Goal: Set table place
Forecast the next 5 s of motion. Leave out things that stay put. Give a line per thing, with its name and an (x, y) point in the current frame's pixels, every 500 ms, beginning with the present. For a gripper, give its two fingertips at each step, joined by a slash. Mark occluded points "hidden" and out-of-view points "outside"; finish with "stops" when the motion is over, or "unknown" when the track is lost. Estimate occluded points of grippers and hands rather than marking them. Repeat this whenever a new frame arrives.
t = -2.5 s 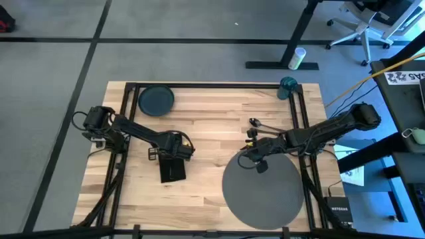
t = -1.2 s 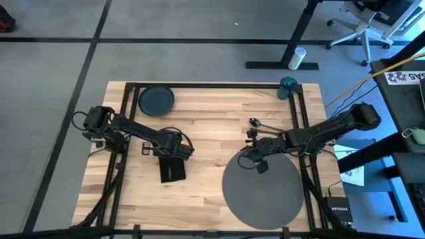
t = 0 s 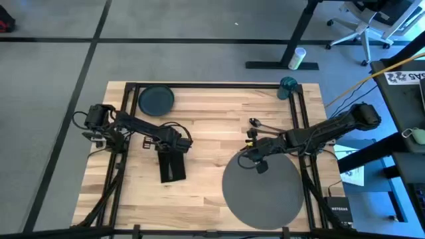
left gripper: (165, 145)/(170, 139) (165, 145)/(169, 140) (166, 144)/(169, 141) (167, 144)/(170, 140) (170, 143)/(173, 139) (177, 149)/(182, 144) (195, 154)/(199, 148) (210, 153)/(213, 148) (214, 150)/(216, 147) (214, 151)/(215, 149) (213, 154)/(214, 152)
right gripper: (242, 151)/(240, 148) (242, 151)/(240, 148) (242, 151)/(240, 148) (242, 151)/(240, 148) (242, 151)/(240, 148) (242, 151)/(240, 148) (247, 147)/(245, 142) (255, 141)/(253, 133) (259, 136)/(259, 128) (261, 133)/(261, 128) (257, 136)/(257, 133)

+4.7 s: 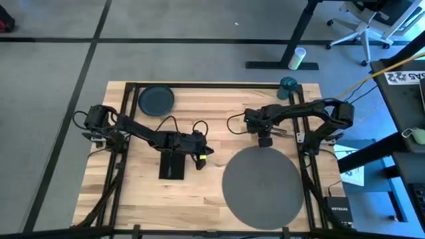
dark table knife: (272, 133) (263, 138) (257, 143) (255, 143) (253, 143) (251, 143) (250, 143) (249, 144) (249, 145) (246, 141) (243, 140)
round gray placemat: (263, 188) (263, 188) (263, 188) (263, 188) (263, 188) (263, 188) (263, 188) (263, 188) (262, 187) (256, 181) (254, 183)
left gripper: (212, 153)/(214, 150) (213, 156)/(214, 153) (213, 158)/(214, 156) (212, 160)/(214, 158) (212, 161)/(213, 159) stops
right gripper: (260, 132)/(260, 129) (255, 138)/(255, 135) (250, 143)/(250, 140) (248, 144)/(247, 141) (245, 145)/(244, 143) (243, 146)/(242, 144) (242, 148)/(241, 145) (242, 149)/(240, 146) (242, 149)/(240, 146) (238, 145)/(237, 142) (236, 144)/(234, 141)

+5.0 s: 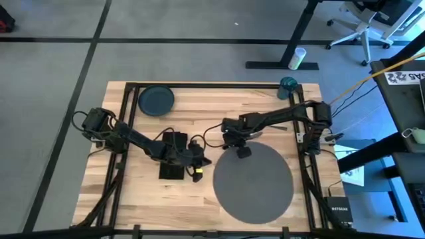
dark table knife: (243, 140) (243, 141) (242, 140) (241, 139) (240, 138) (240, 138) (239, 137) (234, 136) (233, 134) (232, 133) (225, 135)
left gripper: (211, 163)/(212, 161) (210, 166)/(211, 164) (211, 168)/(212, 166) (211, 170)/(213, 168) (212, 173)/(213, 171) (211, 172)/(212, 170) (211, 171)/(212, 169) (211, 171)/(212, 169) (208, 161)/(210, 159) (205, 152)/(207, 149) (202, 146)/(205, 142)
right gripper: (236, 144)/(234, 141) (236, 145)/(234, 142) (235, 144)/(234, 141) (235, 143)/(234, 140) (234, 141)/(233, 139) (234, 141)/(232, 139) (233, 141)/(232, 139) (230, 140)/(228, 137) (232, 136)/(230, 133) (233, 132)/(231, 130) (227, 132)/(224, 131)

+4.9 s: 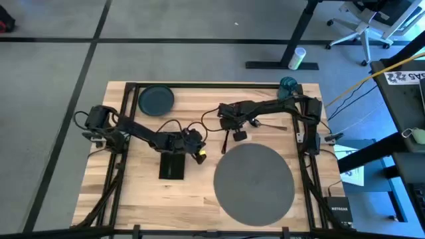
dark table knife: (227, 134) (217, 140) stops
left gripper: (203, 147)/(206, 143) (199, 141)/(201, 138) (199, 137)/(201, 133) (199, 133)/(202, 128) (201, 131)/(204, 125) (207, 133)/(211, 125) (211, 134)/(214, 127) (213, 135)/(215, 129) (214, 134)/(216, 129) (213, 131)/(215, 126) (213, 130)/(215, 126)
right gripper: (229, 132)/(226, 131) (218, 132)/(215, 131) (222, 127)/(218, 124) (225, 122)/(221, 117) (226, 119)/(222, 112) (226, 127)/(223, 121) (224, 129)/(222, 123) (224, 129)/(222, 123) stops

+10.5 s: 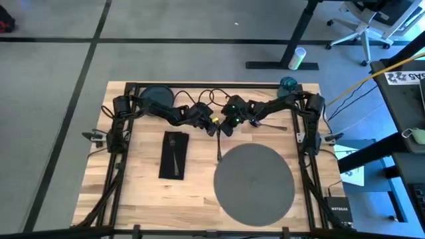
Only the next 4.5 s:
dark table knife: (218, 141) (213, 140) (215, 141) (218, 144) (220, 145) (220, 144) (225, 141) (229, 137) (232, 134) (232, 134)
left gripper: (217, 125)/(218, 121) (218, 126)/(220, 123) (217, 131)/(219, 126) (217, 134)/(219, 129) stops
right gripper: (219, 130)/(217, 127) (219, 130)/(217, 127) (220, 131)/(219, 128) (222, 133)/(220, 128) (230, 132)/(227, 125) (222, 133)/(220, 129) (222, 133)/(220, 129) (221, 133)/(219, 129) (221, 133)/(219, 129) (236, 133)/(233, 128)

